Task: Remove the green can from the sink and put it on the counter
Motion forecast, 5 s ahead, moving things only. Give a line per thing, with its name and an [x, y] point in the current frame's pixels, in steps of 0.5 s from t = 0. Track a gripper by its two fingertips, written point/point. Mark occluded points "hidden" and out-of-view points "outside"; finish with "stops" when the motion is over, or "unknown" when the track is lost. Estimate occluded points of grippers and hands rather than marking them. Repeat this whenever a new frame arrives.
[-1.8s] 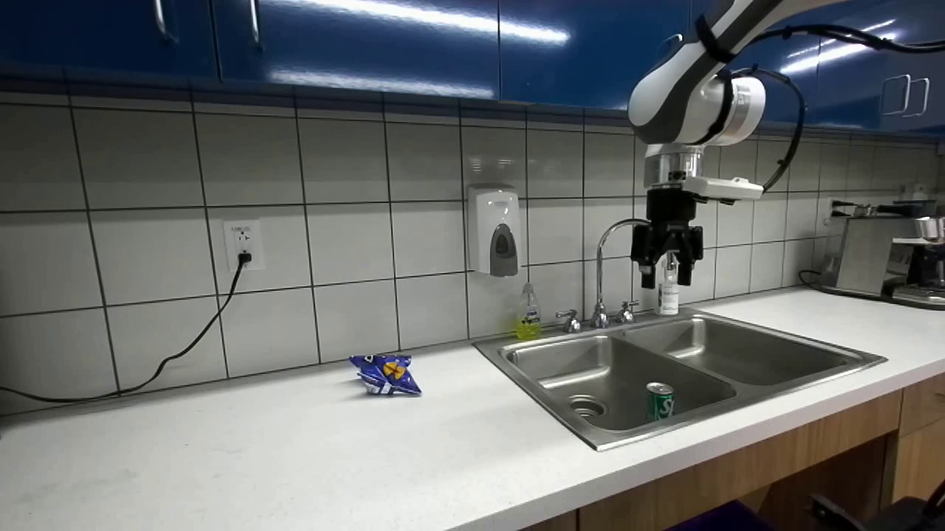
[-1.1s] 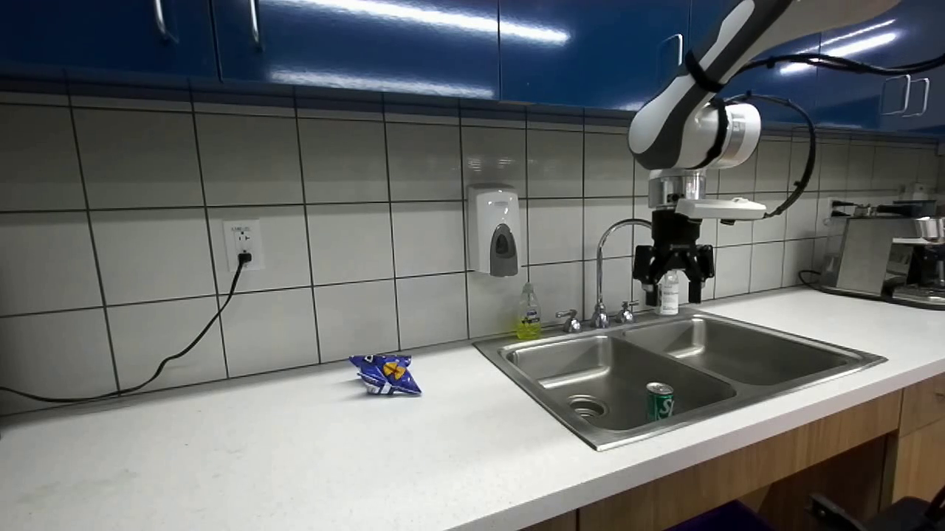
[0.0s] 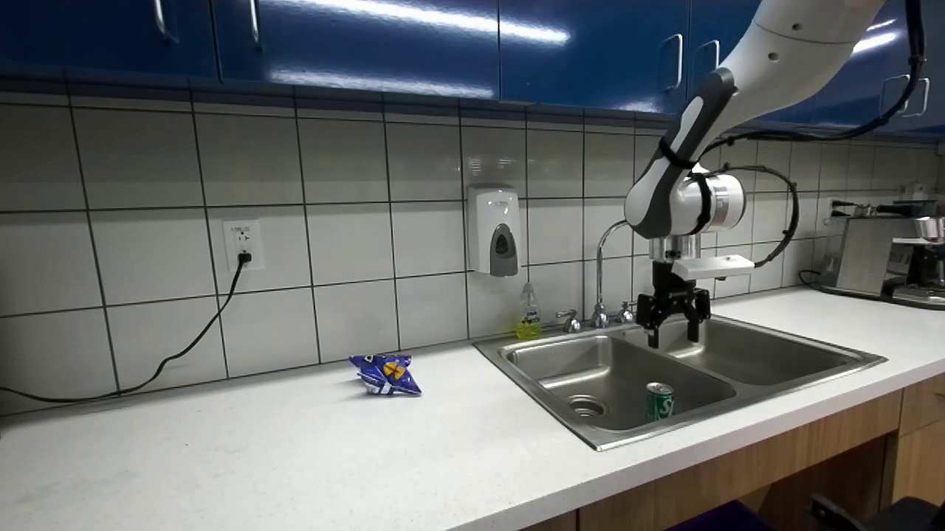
gripper: [691, 341]/[656, 347] [690, 356]/[658, 363] [682, 366]/[652, 374] [680, 374]/[651, 381] [675, 381]/[646, 388] [676, 386]/[647, 392] [677, 389]/[648, 396] [677, 394]/[648, 401] [676, 397]/[647, 404] stops

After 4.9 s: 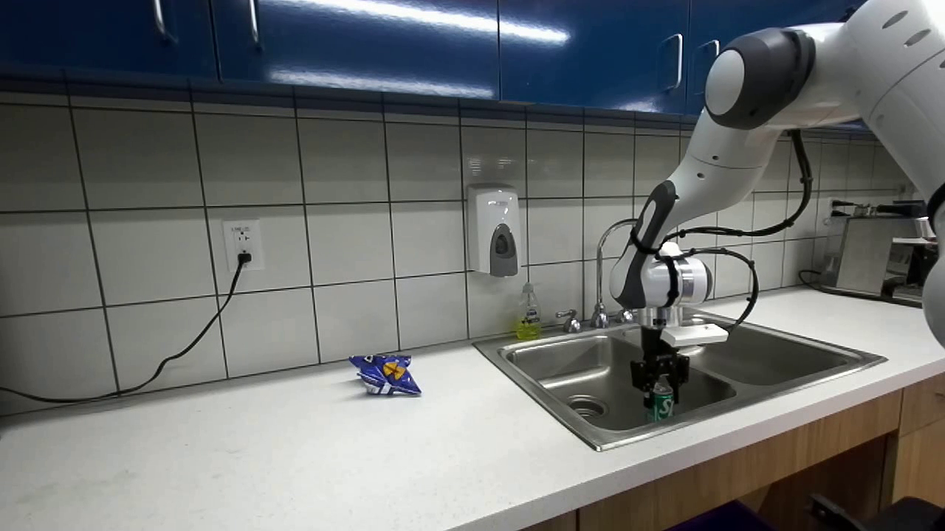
green soda can: [660, 406] [660, 405] [656, 398] [649, 373] [635, 351] [611, 344] [584, 349] [559, 364] [536, 380] [513, 390] [503, 395]
gripper: [673, 402]/[650, 407] [671, 403]/[652, 408] [668, 392]/[649, 396] [663, 363]/[644, 368] [647, 340]/[630, 345] [623, 327]/[609, 334] [591, 335]/[580, 344] [566, 348]/[559, 358] [542, 363]/[537, 375] [518, 373]/[513, 384] [510, 377]/[504, 388]

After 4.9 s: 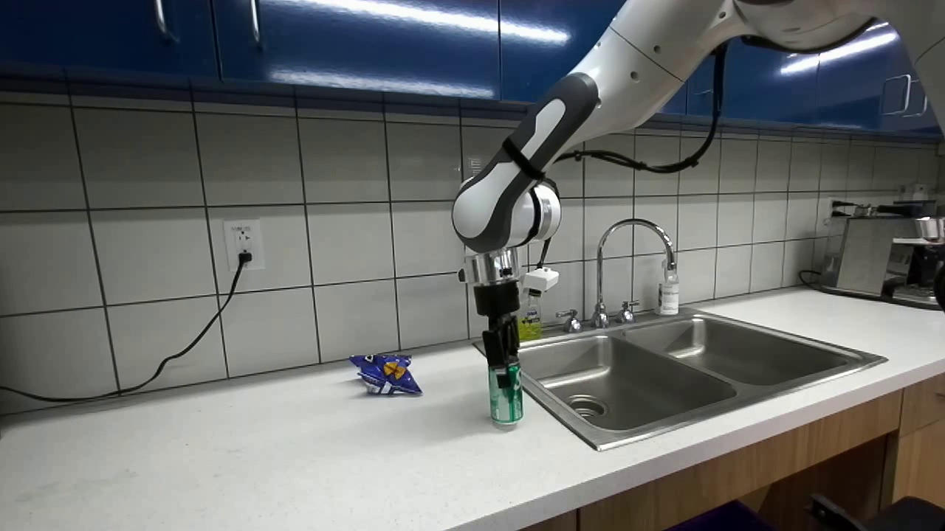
gripper: [512, 375]/[506, 386] [505, 382]/[499, 393] [505, 372]/[497, 388] [502, 361]/[494, 376] [501, 348]/[492, 364] [516, 339]/[505, 354] [546, 332]/[532, 347] [590, 330]/[571, 344] [627, 336]/[601, 348] [659, 340]/[629, 350] [677, 338]/[645, 348]

